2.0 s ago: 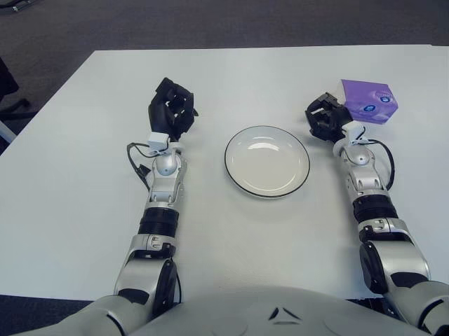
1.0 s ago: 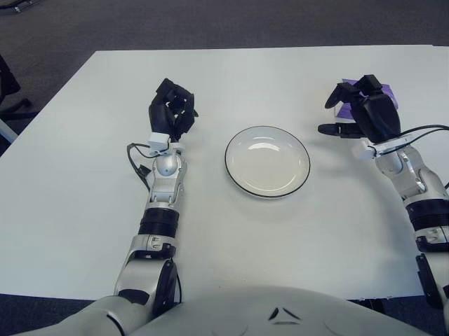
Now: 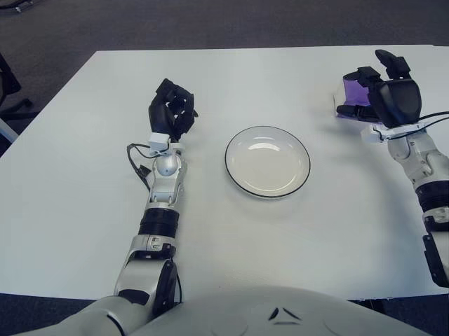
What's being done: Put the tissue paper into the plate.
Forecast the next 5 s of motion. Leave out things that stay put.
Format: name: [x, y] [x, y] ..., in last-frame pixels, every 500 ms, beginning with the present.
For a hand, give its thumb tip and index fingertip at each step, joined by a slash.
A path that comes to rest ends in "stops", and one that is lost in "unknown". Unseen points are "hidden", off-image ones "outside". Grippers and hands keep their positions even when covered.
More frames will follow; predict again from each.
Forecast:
purple tissue pack: [366, 101] [366, 101] [366, 100] [365, 100] [360, 106] [354, 113] [349, 118] stops
right robot hand: [337, 109]/[344, 78] [341, 109]/[347, 80] [344, 113]/[347, 87] [346, 113]/[347, 87] [349, 123]/[343, 93] [350, 136]/[337, 103] [349, 143]/[331, 109] [348, 141]/[332, 107] [346, 139]/[334, 102] [344, 136]/[336, 97] [342, 134]/[337, 92]

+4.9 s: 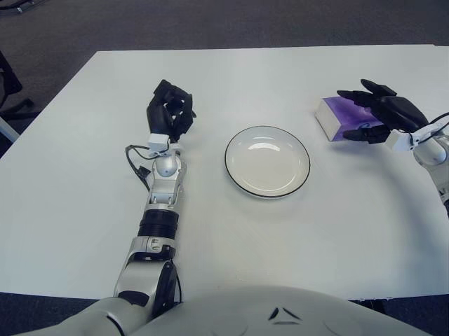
purple tissue pack: [349, 118] [348, 113] [347, 109] [346, 108] [348, 111] [348, 113] [348, 115] [343, 112] [320, 101] [295, 115] [293, 117]
right robot hand: [343, 134]/[337, 92] [340, 131]/[336, 91] [336, 128]/[335, 89] [334, 127]/[335, 90] [333, 127]/[336, 95] [335, 129]/[337, 99] [337, 131]/[339, 101] [335, 126]/[336, 97] [324, 115]/[324, 86] [314, 109]/[313, 86] [305, 118]/[303, 96]

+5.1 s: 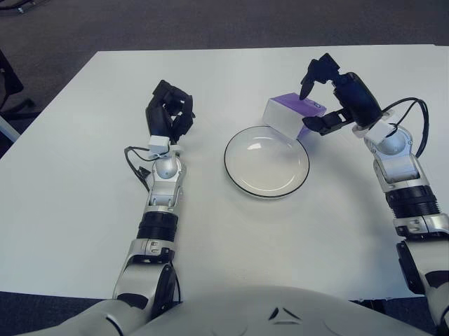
right robot hand: [303, 120]/[301, 99] [301, 130]/[296, 108] [300, 133]/[293, 109] [307, 132]/[288, 98] [310, 133]/[286, 93] [313, 134]/[284, 88] [312, 134]/[283, 87] [307, 134]/[283, 92] [299, 134]/[285, 89] [297, 133]/[284, 93] [298, 132]/[288, 95]

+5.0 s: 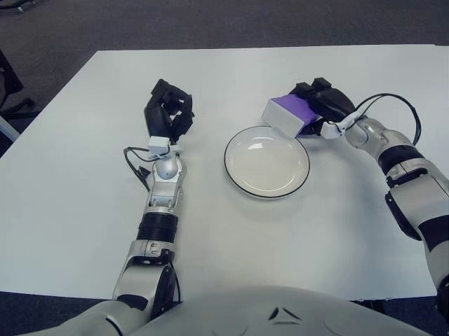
purple tissue pack: [292, 115] [298, 118] [303, 112] [295, 108] [290, 117] [287, 135] [285, 154] [276, 161] [270, 163] stops
right robot hand: [298, 132]/[288, 95] [306, 135]/[293, 97] [314, 128]/[297, 90] [313, 122]/[285, 84] [312, 128]/[277, 94] [309, 143]/[272, 113] [307, 157]/[267, 133] [301, 168]/[257, 133] [298, 167]/[252, 114] [309, 157]/[266, 95] [327, 144]/[287, 79]

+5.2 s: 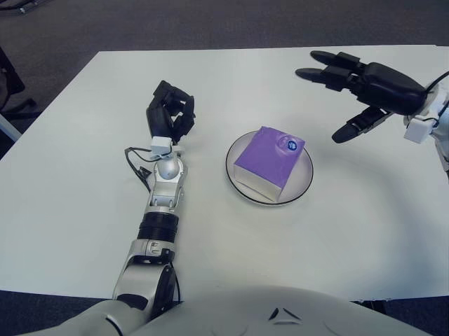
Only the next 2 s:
right robot hand: [334, 139]/[296, 72] [344, 123]/[330, 52] [352, 110]/[354, 65] [351, 113]/[348, 100] [347, 118]/[344, 119]

